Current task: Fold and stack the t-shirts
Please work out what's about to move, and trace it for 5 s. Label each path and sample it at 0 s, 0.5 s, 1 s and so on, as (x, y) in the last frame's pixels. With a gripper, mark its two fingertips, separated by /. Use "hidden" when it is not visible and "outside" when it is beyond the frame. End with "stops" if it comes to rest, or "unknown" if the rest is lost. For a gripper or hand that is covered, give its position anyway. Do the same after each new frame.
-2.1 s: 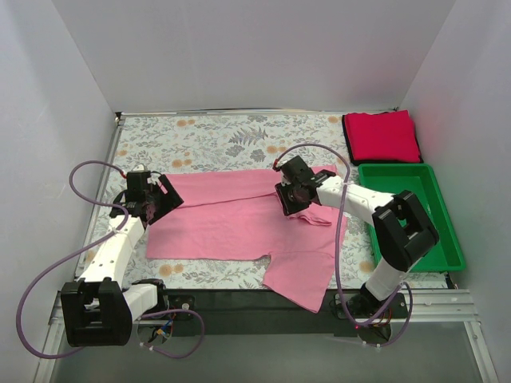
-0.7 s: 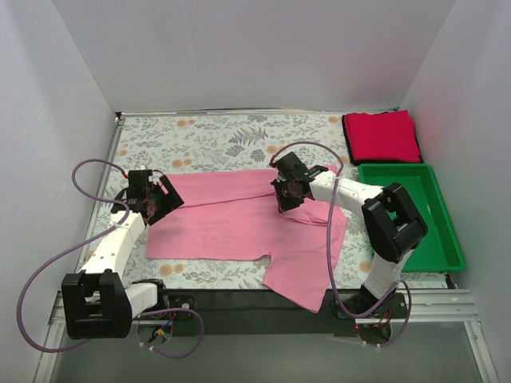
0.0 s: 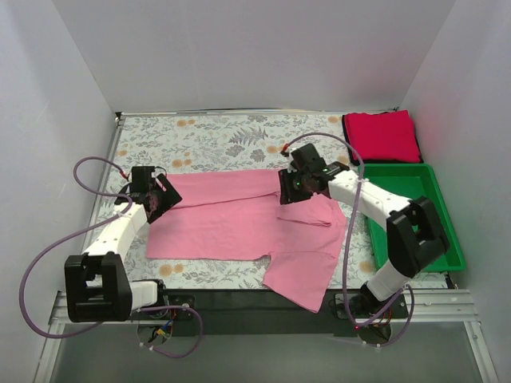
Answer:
pink t-shirt: (255, 224) (255, 224) (255, 224) (255, 224) (256, 215) (256, 206) (257, 197) stops
robot's left gripper: (161, 214)/(178, 200) (160, 208)/(173, 196) (159, 206)/(169, 197) (152, 206)/(165, 193) (172, 194)/(192, 183) (178, 191)/(198, 181) (176, 180)/(196, 169) (146, 232)/(162, 213) (152, 230)/(163, 216) (157, 224)/(158, 222) (156, 227)/(158, 225)
robot's right gripper: (281, 202)/(290, 200) (322, 195)/(329, 196) (326, 199)/(333, 202) (328, 199)/(336, 202) (314, 199)/(324, 199) (312, 190)/(321, 190) (315, 172)/(325, 172) (328, 206)/(342, 206) (330, 217)/(342, 218) (330, 223)/(341, 224) (331, 222)/(335, 223)

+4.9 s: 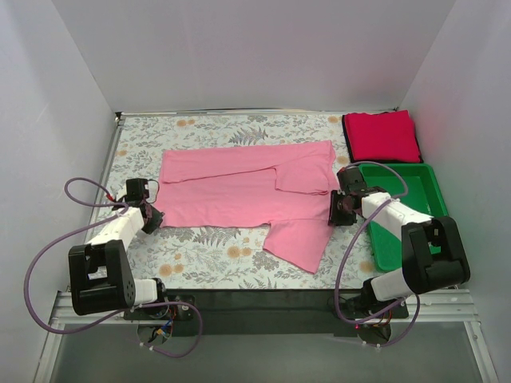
pink t-shirt: (257, 195) (258, 201) (257, 187) (258, 185) (258, 184) (258, 184) (258, 184) (258, 184) (256, 182) stops
robot's left gripper: (156, 226)/(158, 224) (149, 224)/(151, 222) (147, 208)/(149, 206) (154, 200)/(156, 198) (155, 195)/(157, 193) (156, 193)/(159, 191) (152, 188)/(171, 174) (157, 215)/(178, 202) (161, 216)/(181, 203) (164, 216)/(184, 203) (168, 217)/(188, 204)
robot's right gripper: (329, 223)/(336, 224) (337, 229)/(338, 229) (339, 192)/(340, 192) (336, 188)/(337, 188) (336, 187)/(337, 187) (337, 188)/(339, 188) (336, 198)/(345, 199) (324, 231)/(336, 233) (326, 234)/(327, 234) (316, 182)/(316, 182) (307, 146)/(308, 146)

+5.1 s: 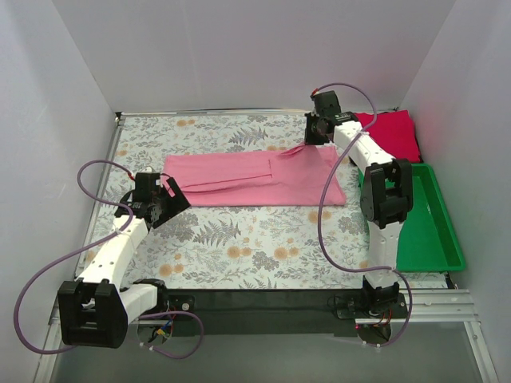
robot's left gripper: (169, 217)/(189, 205) (173, 214)/(188, 202) (167, 202)/(174, 196) (161, 209)/(167, 203) (161, 209)/(167, 203) (161, 210)/(167, 203) (161, 210)/(167, 204) (161, 212)/(168, 205) (161, 210)/(168, 202) (161, 209)/(169, 202) (162, 199)/(169, 192)
robot's right gripper: (307, 143)/(307, 143) (307, 148)/(308, 148) (309, 153)/(309, 153) (310, 154)/(310, 154) (310, 149)/(312, 149) (309, 154)/(311, 154) (312, 170)/(314, 170) (309, 172)/(316, 172) (278, 150)/(284, 150) (272, 172)/(276, 171) (306, 164)/(310, 164)

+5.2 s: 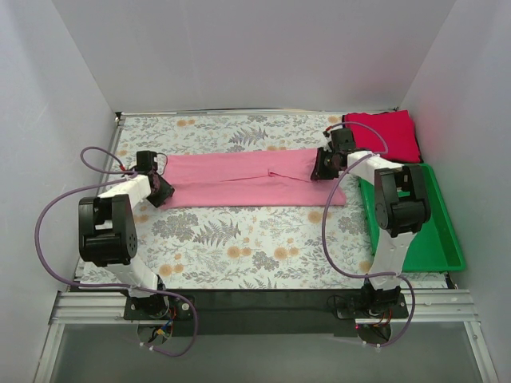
pink t-shirt: (255, 178) (253, 177) (252, 176) (250, 181) (248, 192) (248, 192) (249, 188) (264, 189) (264, 189) (267, 191) (269, 194)
robot's left gripper: (163, 203)/(170, 195) (163, 177)/(178, 168) (184, 176)/(201, 171) (187, 206)/(201, 197) (197, 232)/(214, 218) (195, 219)/(211, 213) (204, 226)/(218, 220) (232, 244)/(247, 234) (204, 234)/(222, 224) (200, 247)/(218, 237) (208, 256)/(224, 246)
robot's right gripper: (311, 177)/(315, 178) (318, 181)/(327, 183) (316, 198)/(325, 200) (317, 162)/(325, 161) (316, 158)/(324, 158) (295, 173)/(302, 175) (292, 163)/(297, 166) (309, 151)/(315, 153) (275, 192)/(283, 190) (260, 247)/(267, 244) (282, 254)/(290, 251)

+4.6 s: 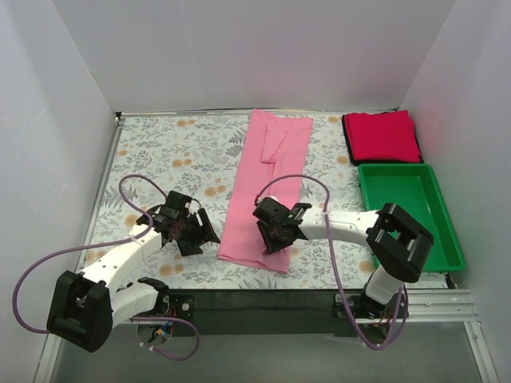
pink t-shirt: (267, 191) (270, 195) (271, 197) (271, 197) (271, 197) (271, 197) (271, 197) (271, 201) (272, 195) (273, 179) (273, 176)
robot's left gripper: (203, 251)/(220, 242) (208, 256)/(224, 246) (210, 258)/(227, 248) (213, 263)/(231, 254) (221, 264)/(238, 259) (222, 266)/(238, 261) (227, 266)/(235, 264) (227, 275)/(230, 275) (241, 227)/(243, 226) (239, 192)/(242, 191) (241, 188)/(244, 188)
robot's right gripper: (269, 251)/(277, 247) (279, 252)/(285, 250) (273, 269)/(276, 267) (270, 264)/(282, 259) (290, 272)/(304, 271) (289, 274)/(298, 273) (289, 275)/(293, 275) (294, 284)/(295, 284) (297, 230)/(298, 230) (302, 191)/(303, 191) (304, 191)/(304, 190)

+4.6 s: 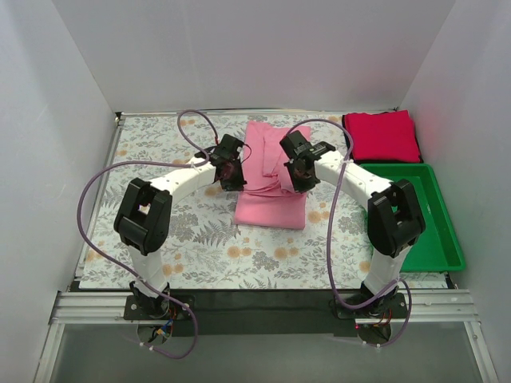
robot's left gripper: (240, 189)/(243, 189) (240, 189)/(243, 189) (238, 189)/(243, 188) (230, 182)/(246, 178) (236, 213)/(239, 212) (236, 213)/(239, 212) (236, 214)/(239, 213) (236, 214)/(239, 213) (236, 216)/(239, 215) (226, 223)/(233, 221) (222, 228)/(228, 226)
robot's right gripper: (303, 191)/(304, 190) (303, 191)/(304, 191) (301, 190)/(303, 190) (297, 181)/(304, 179) (291, 193)/(295, 192) (296, 172)/(300, 172) (270, 175)/(274, 175) (282, 181)/(285, 181) (292, 180)/(294, 180) (285, 220)/(288, 219) (294, 230)/(296, 230)

